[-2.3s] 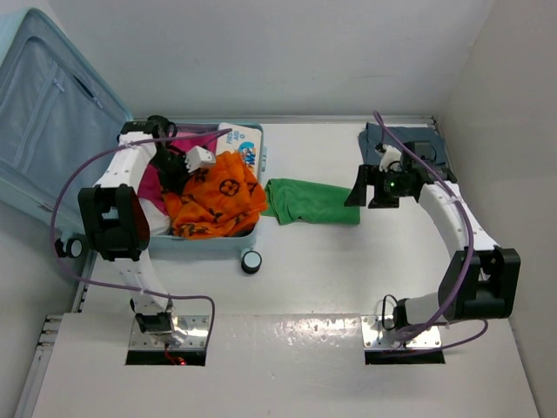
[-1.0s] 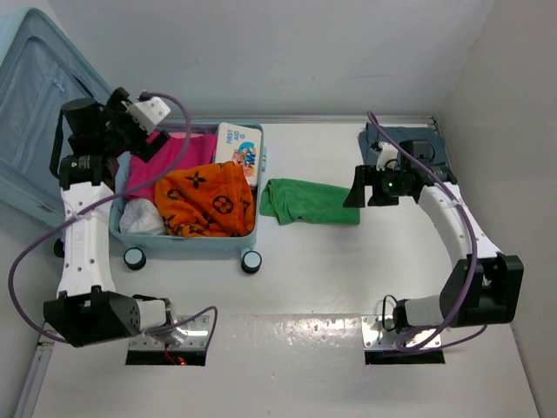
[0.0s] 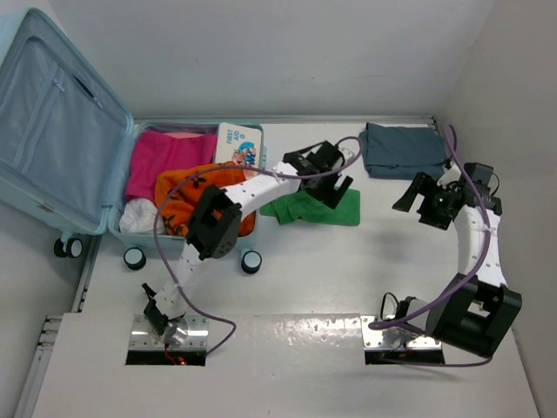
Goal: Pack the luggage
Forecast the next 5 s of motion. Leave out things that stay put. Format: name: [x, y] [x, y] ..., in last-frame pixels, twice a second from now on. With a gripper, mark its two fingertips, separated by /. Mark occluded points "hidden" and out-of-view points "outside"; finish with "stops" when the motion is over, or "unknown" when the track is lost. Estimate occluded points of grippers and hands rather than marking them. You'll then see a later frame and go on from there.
green towel: [310, 202] [310, 201] [287, 195] [223, 183] [196, 193] [188, 199] [188, 199] [188, 199] [188, 199] [188, 199] [183, 202]
blue-grey garment: [403, 152] [403, 152] [403, 152] [403, 152] [403, 152] [403, 152] [403, 152] [403, 152] [362, 149] [252, 115] [219, 163]
robot's left gripper: [313, 190]/[334, 204] [305, 204]/[327, 212] [320, 199]/[320, 199] [209, 175]/[209, 175] [154, 213]/[166, 211] [169, 154]/[194, 159] [159, 120]/[193, 125] [148, 118]/[184, 122] [114, 141]/[150, 138] [103, 166]/[137, 158] [87, 171]/[121, 160]
robot's right gripper: [395, 206]/[418, 218] [398, 206]/[421, 219] [395, 204]/[417, 215] [375, 204]/[397, 211] [356, 203]/[380, 205] [360, 150]/[387, 152] [364, 138]/[391, 139] [372, 159]/[386, 159] [347, 149]/[347, 149] [266, 102]/[266, 102] [196, 159]/[196, 159]

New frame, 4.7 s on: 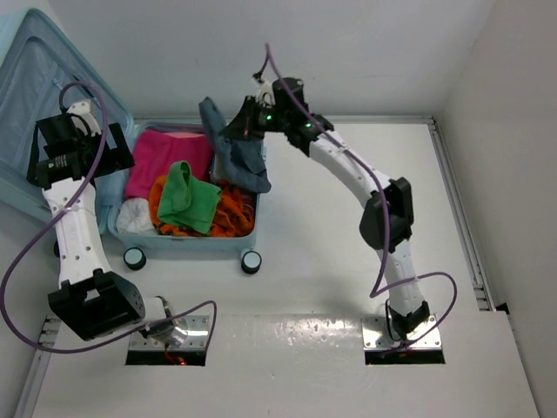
light blue suitcase: [129, 150] [129, 150] [129, 150] [129, 150] [129, 148] [131, 145] [131, 145] [131, 145] [131, 145] [138, 143] [148, 144]
green towel: [188, 199] [179, 205] [176, 202] [180, 201] [183, 198] [182, 194] stops
blue-grey garment: [235, 150] [204, 176] [205, 179] [217, 174] [222, 168] [216, 163] stops
robot's left gripper: [96, 166]/[130, 157] [83, 175]/[117, 164] [131, 188]/[150, 188] [191, 215]/[193, 215] [201, 198]/[201, 198] [140, 135]/[163, 142] outside/[25, 97] outside/[15, 101] outside/[28, 71] outside [100, 36]/[142, 63]
robot's right gripper: [222, 134]/[222, 134] [173, 170]/[173, 170] [182, 159]/[192, 159] [214, 143]/[232, 144] [280, 144]/[298, 143] [292, 168]/[310, 166] [294, 173]/[312, 169] [299, 178]/[319, 174] stops

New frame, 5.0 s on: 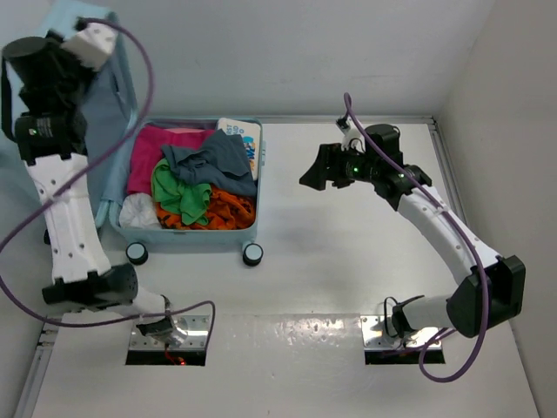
light blue suitcase: [144, 141] [184, 170] [184, 171] [190, 170] [229, 169] [278, 165] [329, 161] [329, 161] [330, 162] [323, 152] [314, 148]
robot's left gripper: [51, 58]/[76, 72] [241, 12]/[268, 40] [37, 94]/[82, 84] [71, 181]/[94, 177] [129, 207]/[138, 207] [253, 183]/[260, 189] [203, 108]/[210, 109] [218, 112]/[228, 109] [253, 127]/[258, 125] [233, 146]/[235, 145] [256, 191]/[258, 191]
robot's right gripper: [302, 179]/[321, 175] [301, 183]/[320, 180] [253, 220]/[268, 196] [263, 227]/[273, 204] [287, 255]/[293, 231] [314, 237]/[333, 218] [389, 207]/[393, 207] [410, 234]/[415, 239] [385, 234]/[388, 239] [374, 188]/[378, 196] [371, 142]/[376, 154]

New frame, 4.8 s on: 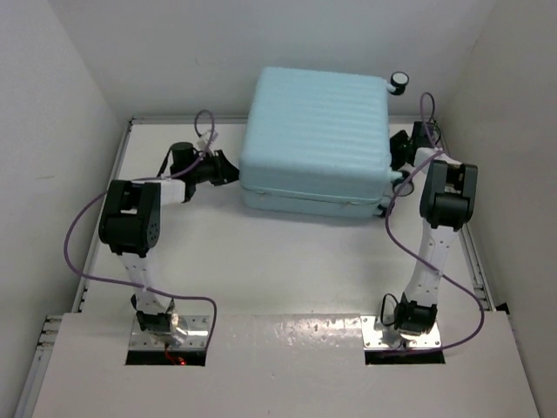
light blue suitcase: [317, 144] [310, 155] [263, 164] [259, 164] [254, 163] [250, 162] [257, 164] [255, 164] [255, 164] [254, 162] [248, 155]
robot's left gripper: [246, 176]/[248, 175] [239, 205]/[246, 202] [180, 179]/[191, 174] [159, 162]/[173, 156] [162, 156]/[176, 150] [155, 176]/[168, 170] [170, 166]/[180, 160] [164, 192]/[173, 186] [170, 192]/[179, 187] [169, 192]/[178, 187] [170, 187]/[180, 181]
robot's right gripper: [371, 150]/[377, 161] [353, 140]/[359, 152] [309, 150]/[320, 162] [310, 142]/[323, 152] [304, 115]/[317, 122] [314, 112]/[329, 118] [377, 153]/[392, 154] [363, 220]/[376, 220] [346, 222]/[353, 230] [323, 212]/[329, 223] [311, 198]/[315, 208]

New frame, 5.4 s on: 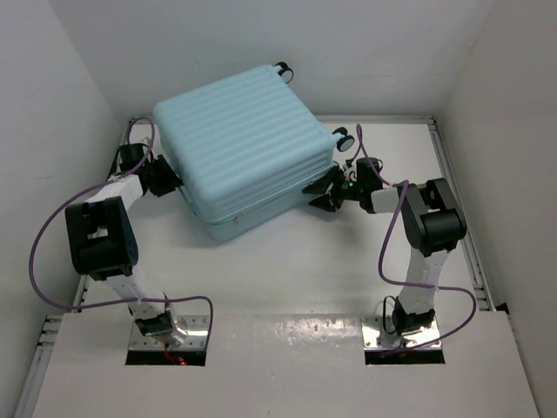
light blue suitcase: [245, 152] [245, 152] [245, 152] [245, 152] [245, 152] [244, 151] [243, 148] [240, 137] [240, 136] [240, 136] [234, 144]
robot's left gripper: [176, 186]/[182, 182] [176, 185]/[181, 182] [180, 183]/[180, 182] [180, 183]/[180, 182] [180, 183]/[181, 182] [177, 183]/[178, 182] [173, 178]/[174, 177] [169, 160]/[170, 159] [170, 157]/[171, 156] [156, 158]/[172, 150] [107, 162]/[127, 148]
robot's right gripper: [305, 191]/[310, 201] [334, 183]/[342, 188] [312, 189]/[322, 185] [309, 187]/[314, 185] [308, 188]/[312, 186] [311, 186]/[311, 186] [327, 179]/[327, 179] [323, 161]/[323, 161] [311, 139]/[311, 139] [313, 140]/[318, 143] [306, 170]/[307, 171]

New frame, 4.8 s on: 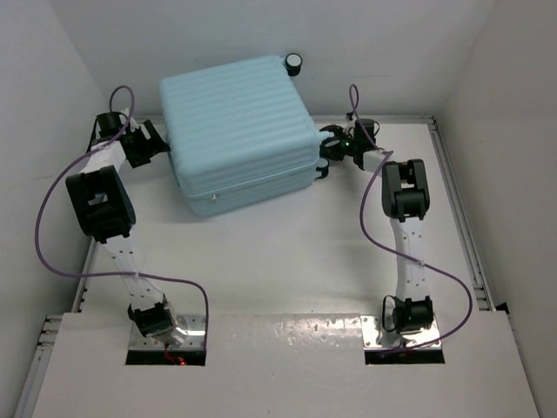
light blue suitcase: [240, 136] [227, 154] [222, 160] [237, 144] [237, 144] [237, 144] [237, 144] [237, 144] [236, 144] [221, 149] [203, 155]
robot's left gripper: [148, 159]/[166, 148] [107, 208]/[123, 189] [170, 238]/[176, 220] [152, 175]/[155, 158] [136, 184]/[147, 168] [162, 224]/[177, 207] [159, 236]/[169, 218] [139, 219]/[152, 201] [133, 217]/[147, 200] [133, 230]/[147, 212] [132, 232]/[150, 210]
robot's right gripper: [314, 150]/[316, 152] [291, 209]/[292, 211] [313, 202]/[316, 204] [338, 204]/[343, 205] [306, 191]/[313, 190] [283, 188]/[290, 185] [356, 143]/[364, 144] [333, 119]/[341, 124] [296, 120]/[304, 129] [288, 117]/[295, 126] [267, 129]/[276, 136]

